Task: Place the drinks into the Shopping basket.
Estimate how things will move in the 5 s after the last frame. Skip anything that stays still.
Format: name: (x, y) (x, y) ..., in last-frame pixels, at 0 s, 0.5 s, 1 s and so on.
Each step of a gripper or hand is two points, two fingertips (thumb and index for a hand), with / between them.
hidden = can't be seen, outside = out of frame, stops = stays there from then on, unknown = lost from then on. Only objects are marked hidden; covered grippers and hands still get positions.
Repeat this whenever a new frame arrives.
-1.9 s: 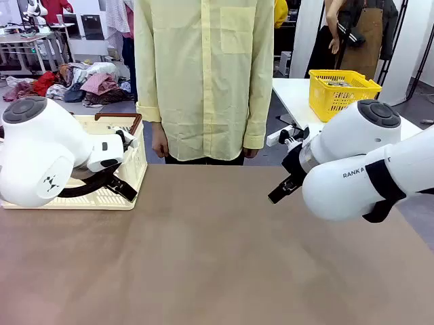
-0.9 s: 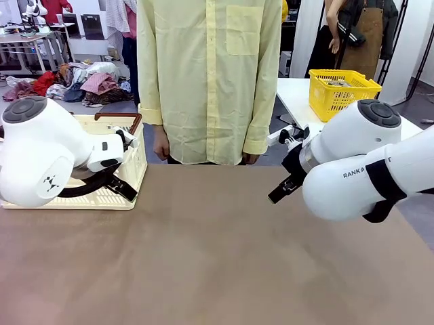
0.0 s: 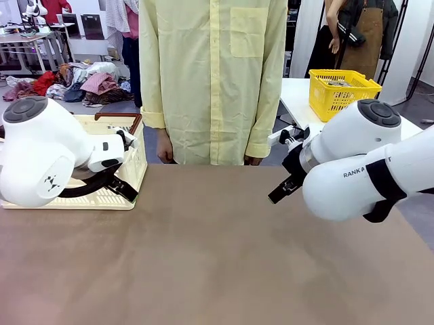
green soda can: (332, 95) (332, 95) (332, 95) (332, 95) (332, 95) (332, 95) (332, 95) (332, 78) (342, 55) (288, 120) (196, 194)
hand on the left: (172, 160)/(167, 163) (172, 160)/(167, 163) (172, 160)/(167, 163) (172, 160)/(168, 163) (187, 162)/(183, 166) (213, 163)/(207, 168) (229, 163)/(224, 167) (219, 162)/(213, 166) (205, 161)/(199, 166) (176, 155)/(172, 158) outside
hand on the right: (245, 162)/(250, 165) (245, 162)/(249, 165) (246, 162)/(250, 165) (246, 162)/(250, 165) (257, 149)/(261, 151) (290, 109)/(293, 110) (326, 71)/(332, 71) (330, 68)/(337, 65) (341, 47)/(354, 45) (283, 111)/(299, 122) (190, 177)/(199, 195)
robot's left gripper: (133, 200)/(110, 186) (166, 202)/(144, 201) (85, 117)/(77, 133) outside outside outside stops
robot's right gripper: (302, 189)/(279, 204) (298, 206)/(270, 206) (337, 155)/(324, 129) outside outside outside stops

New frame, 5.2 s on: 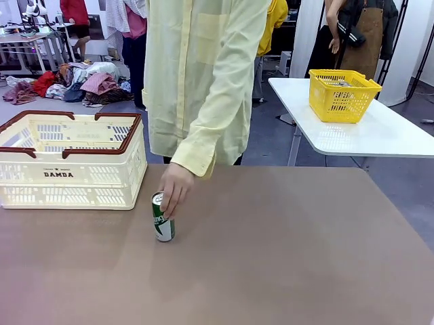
green soda can: (342, 97) (342, 97) (342, 97) (342, 97) (342, 97) (342, 97) (342, 97) (342, 97) (342, 97) (342, 84) (333, 73)
hand on the left: outside outside outside outside (185, 149)/(182, 152) (186, 153)/(182, 156) (187, 156)/(182, 160) (209, 161)/(203, 165) (217, 161)/(211, 165) (206, 160)/(200, 165) (195, 159)/(190, 163)
hand on the right: (159, 192)/(163, 211) (163, 195)/(165, 211) (200, 183)/(203, 195) (237, 172)/(241, 178) (267, 162)/(271, 164) (265, 157)/(268, 160) (263, 153)/(266, 156) (298, 107)/(304, 109) (338, 70)/(347, 69) (342, 71)/(350, 71) (332, 61)/(342, 63)
robot's left gripper: outside outside outside outside (15, 122)/(15, 152) (134, 180)/(106, 195) (151, 185)/(122, 196) (156, 189)/(126, 199) (173, 192)/(139, 197) (179, 192)/(145, 196) (180, 203)/(147, 208)

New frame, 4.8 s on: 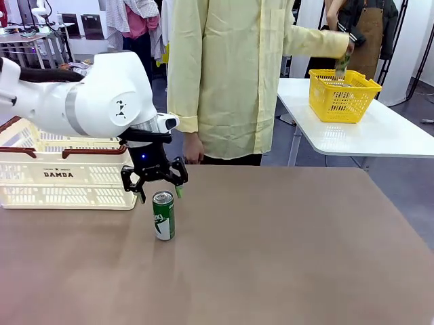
green soda can: (163, 215) (163, 215) (163, 215) (163, 216) (163, 216) (162, 188) (144, 159) (146, 164) (104, 116) (57, 89) (44, 112)
green soda can: (342, 64) (318, 88) (269, 129) (242, 163) (245, 184) (251, 195) (271, 209) stops
hand on the left: (202, 160)/(197, 165) (184, 156)/(179, 160) outside outside outside outside (167, 153)/(163, 156) (167, 153)/(163, 156) (175, 154)/(171, 156) (183, 153)/(179, 156) (188, 152)/(184, 155)
hand on the right: (343, 53)/(351, 53) (314, 73)/(329, 78) (265, 113)/(280, 120) (240, 139)/(248, 152) (241, 164)/(248, 175) (245, 175)/(252, 188) (263, 188)/(274, 201) (264, 180)/(289, 192) (270, 159)/(277, 163) (269, 157)/(273, 159) (264, 158)/(269, 161)
robot's left gripper: (179, 197)/(146, 201) (182, 209)/(149, 213) (179, 213)/(151, 215) (174, 216)/(154, 217) (174, 216)/(154, 217) (175, 194)/(153, 195) (158, 159)/(132, 161) (160, 163)/(134, 164) (132, 127)/(106, 131) (61, 78)/(37, 84) (51, 113)/(31, 118)

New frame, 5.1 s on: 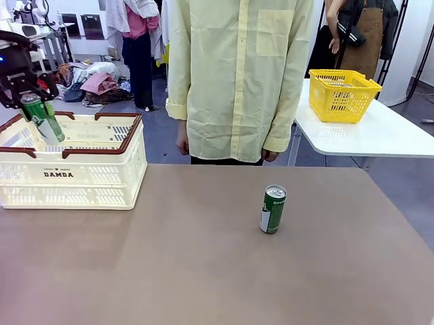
green soda can: (43, 119) (46, 122) (47, 130) (48, 148) (48, 155) (58, 168) stops
hand on the left: (189, 152)/(185, 155) (189, 155)/(185, 157) (187, 155)/(183, 158) (183, 154)/(179, 156) (176, 154)/(172, 157) (177, 156)/(173, 158) (177, 157)/(173, 160) (180, 158)/(175, 161) (183, 160)/(178, 163) (188, 161)/(183, 164) (201, 161)/(196, 165)
hand on the right: (263, 158)/(268, 161) (265, 160)/(269, 163) (263, 161)/(267, 164) (260, 159)/(264, 162) (251, 159)/(256, 162) (250, 160)/(255, 162) (250, 160)/(255, 163) (252, 159)/(257, 162) (255, 158)/(259, 161) (258, 156)/(262, 158) (266, 145)/(269, 147)
robot's left gripper: (52, 116)/(32, 121) (56, 118)/(35, 123) (55, 127)/(35, 130) (56, 148)/(37, 150) (55, 153)/(36, 155) (59, 147)/(31, 149) (64, 134)/(36, 138) (74, 54)/(55, 71) outside outside outside

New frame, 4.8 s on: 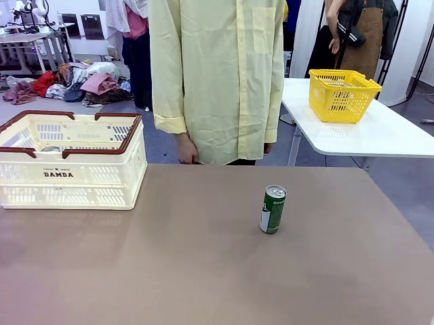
blue drink can: (338, 99) (338, 99) (338, 99) (338, 99) (338, 99) (343, 86) (356, 53) (330, 65) (283, 112) (248, 159) (217, 206)
hand on the left: (197, 161)/(192, 165) (207, 161)/(202, 165) (208, 161)/(203, 165) (206, 160)/(200, 165) (203, 159)/(198, 164) (200, 159)/(195, 164) (195, 160)/(190, 164) (186, 160)/(181, 163) (176, 158)/(172, 162) (169, 151)/(166, 154) (163, 143)/(160, 146)
hand on the right: (264, 152)/(267, 154) (269, 136)/(274, 138) (325, 68)/(334, 68) (329, 79)/(338, 78) (333, 87)/(341, 85) (339, 76)/(347, 73) (349, 44)/(359, 38) (322, 56)/(338, 62) (273, 102)/(289, 112) (235, 153)/(252, 166) (201, 206)/(218, 221)
robot's right gripper: outside outside outside outside outside outside (377, 168)/(341, 153) (371, 174)/(335, 163) (422, 183)/(385, 167) outside outside

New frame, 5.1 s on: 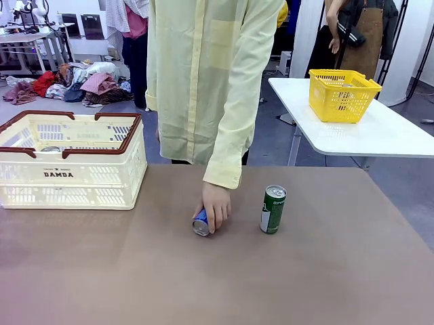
green soda can: (273, 209) (273, 209) (273, 209) (273, 209) (273, 209) (273, 209) (273, 209) (273, 209) (273, 209) (279, 186) (287, 160)
hand on the left: (162, 142)/(159, 144) (165, 147)/(162, 150) (175, 155)/(170, 158) (185, 152)/(181, 155) (188, 152)/(184, 155) (188, 153)/(184, 157) (183, 152)/(179, 155) (181, 152)/(177, 155) stops
hand on the right: (194, 217)/(212, 232) (196, 199)/(217, 217) (262, 157)/(267, 160) (261, 156)/(264, 159) (259, 162)/(264, 165) (259, 161)/(263, 164) (257, 156)/(261, 159) (256, 156)/(260, 159) (254, 158)/(258, 161) (250, 158)/(254, 161) (250, 158)/(255, 161)
robot's right gripper: outside outside outside (384, 177)/(341, 165) (324, 189)/(286, 182) (299, 202)/(263, 197) (297, 212)/(262, 209) (296, 211)/(264, 209) (291, 213)/(270, 211) (296, 199)/(274, 197) (311, 154)/(287, 152)

